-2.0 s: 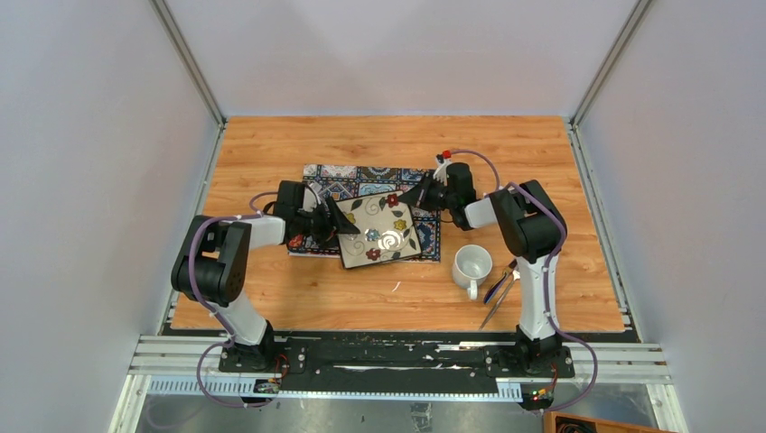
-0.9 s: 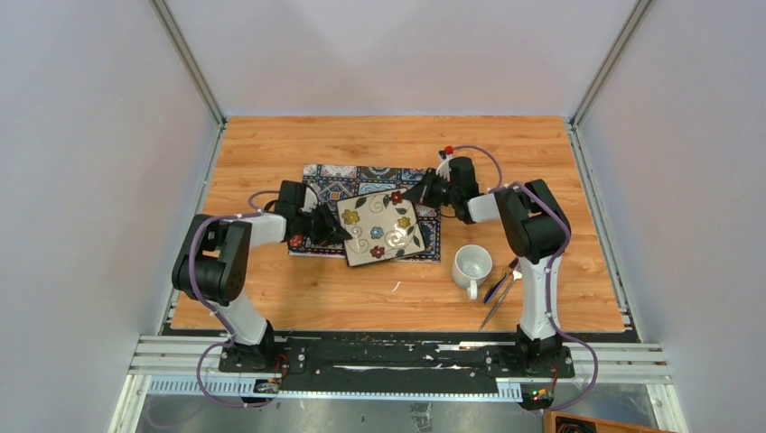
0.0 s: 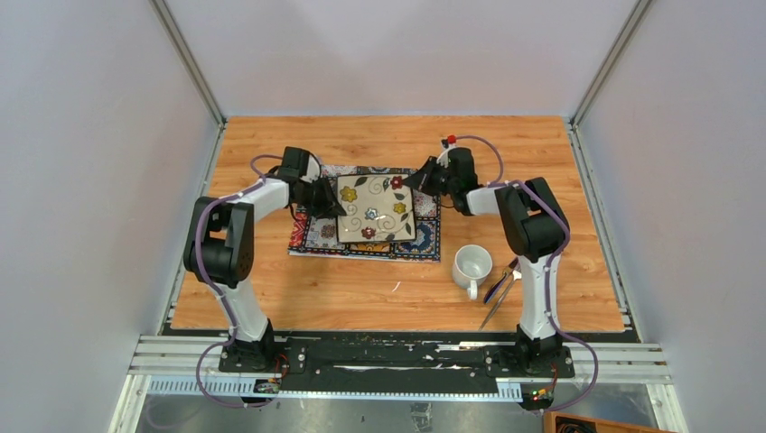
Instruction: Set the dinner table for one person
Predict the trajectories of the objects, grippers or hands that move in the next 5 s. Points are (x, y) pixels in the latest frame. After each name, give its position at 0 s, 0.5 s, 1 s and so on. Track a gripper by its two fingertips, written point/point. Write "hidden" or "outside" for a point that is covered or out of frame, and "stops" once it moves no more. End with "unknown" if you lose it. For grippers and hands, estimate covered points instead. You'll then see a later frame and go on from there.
robot's left gripper: (340, 215)/(344, 213) (334, 218)/(339, 216) (335, 218)/(338, 216) (334, 218)/(339, 215) (333, 219)/(341, 213) (329, 215)/(339, 208) (322, 210)/(331, 202) (319, 207)/(327, 200) (319, 208)/(327, 200) (313, 208)/(322, 200) (312, 208)/(321, 201)
robot's right gripper: (404, 183)/(404, 183) (399, 188)/(400, 188) (399, 189)/(400, 189) (399, 188)/(399, 188) (397, 188)/(400, 189) (397, 188)/(400, 189) (397, 188)/(400, 189) (397, 186)/(405, 188) (407, 185)/(415, 187) (424, 184)/(433, 186) (432, 184)/(441, 185)

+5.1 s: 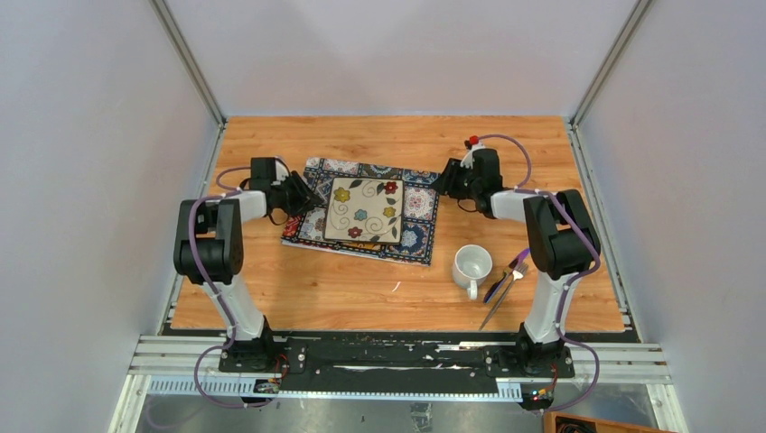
robot's left gripper: (312, 208)/(320, 201) (310, 210)/(318, 203) (310, 212)/(318, 204) (310, 212)/(318, 205) (311, 212)/(319, 205) (314, 208)/(328, 196) (332, 206)/(337, 201) (333, 203)/(335, 200) (334, 195)/(336, 193) (330, 199)/(341, 188) (317, 202)/(332, 191)

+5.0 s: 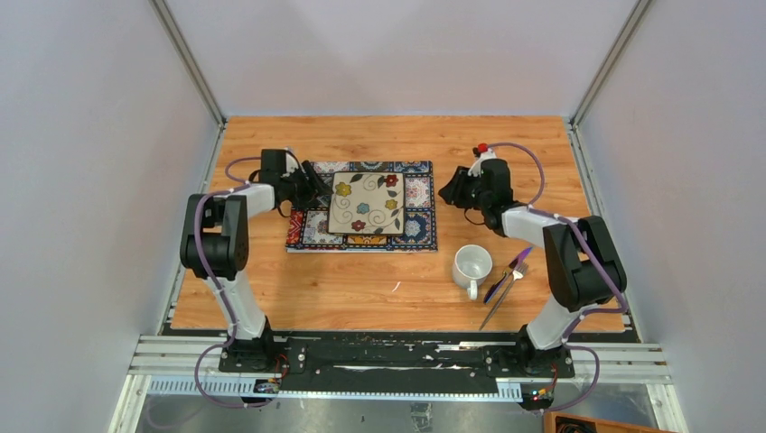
robot's left gripper: (317, 202)/(331, 191) (301, 218)/(314, 209) (299, 220)/(308, 212) (301, 216)/(310, 209) (303, 218)/(311, 211) (304, 218)/(312, 211) (306, 217)/(313, 211) (322, 218)/(330, 211) (328, 216)/(336, 210) (329, 203)/(335, 198) (328, 201)/(335, 195)
robot's right gripper: (439, 192)/(447, 193) (409, 192)/(416, 192) (400, 198)/(405, 198) (399, 200)/(404, 200) (402, 197)/(402, 197) (399, 195)/(399, 195) (396, 192)/(397, 192) (401, 201)/(406, 201) stops

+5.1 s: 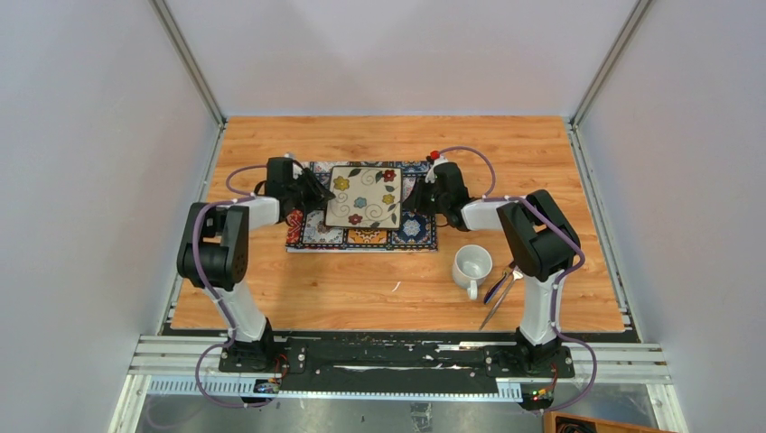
white mug: (472, 268) (472, 268) (472, 268) (472, 268) (472, 268) (472, 268) (470, 267) (466, 265) (459, 251) (449, 231) (437, 211)
robot's left gripper: (326, 202)/(334, 195) (321, 202)/(331, 195) (330, 205)/(342, 200) (319, 209)/(334, 206) (323, 213)/(338, 209) stops
robot's right gripper: (404, 204)/(408, 204) (410, 198)/(414, 198) (432, 169)/(440, 168) (477, 210)/(492, 209) (492, 251)/(508, 250) (490, 264)/(504, 264) (487, 267)/(496, 267) (484, 260)/(484, 260) (474, 250)/(475, 250) (465, 224)/(466, 224) (454, 210)/(454, 210)

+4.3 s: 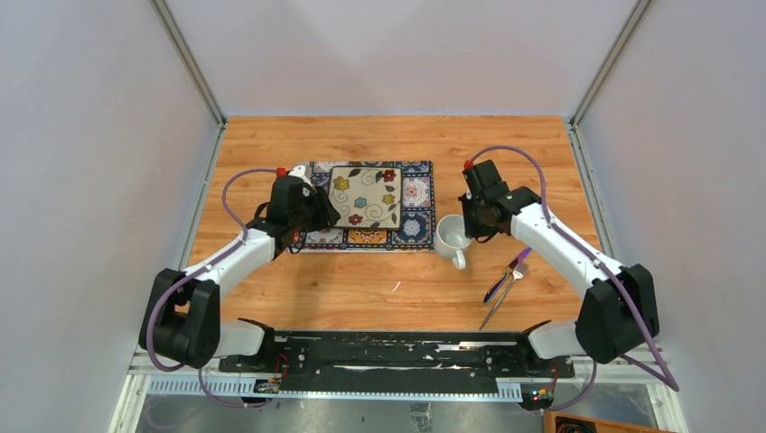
white mug: (452, 238) (441, 218) (430, 198) (418, 180) (421, 170) stops
robot's left gripper: (324, 218)/(339, 215) (323, 218)/(338, 215) (323, 219)/(338, 215) (324, 223)/(339, 220) (323, 223)/(338, 220) (324, 224)/(339, 220) (324, 225)/(339, 222) (324, 225)/(339, 222) (325, 225)/(340, 222) (324, 208)/(339, 205) (329, 192)/(341, 187)
robot's right gripper: (468, 233)/(469, 233) (457, 214)/(458, 214) (444, 192)/(445, 191) (433, 173)/(433, 173) (437, 164)/(438, 164) (435, 168)/(435, 168) (436, 167)/(436, 167) (433, 166)/(436, 166) (428, 166)/(439, 164) (437, 160)/(450, 158) (422, 179)/(434, 176)

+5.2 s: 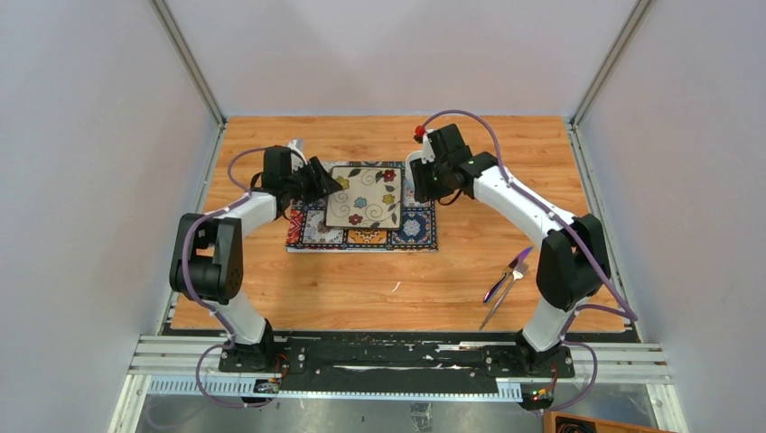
robot's left gripper: (330, 193)/(341, 187) (324, 200)/(331, 194) (326, 200)/(333, 194) (325, 202)/(331, 197) (328, 200)/(332, 196) (332, 198)/(335, 194) (335, 197)/(335, 196) (334, 197)/(334, 197) (329, 198)/(329, 198) stops
robot's right gripper: (415, 198)/(427, 194) (424, 199)/(436, 195) (428, 198)/(440, 194) (433, 199)/(445, 196) (435, 199)/(446, 195) (438, 201)/(450, 198) stops

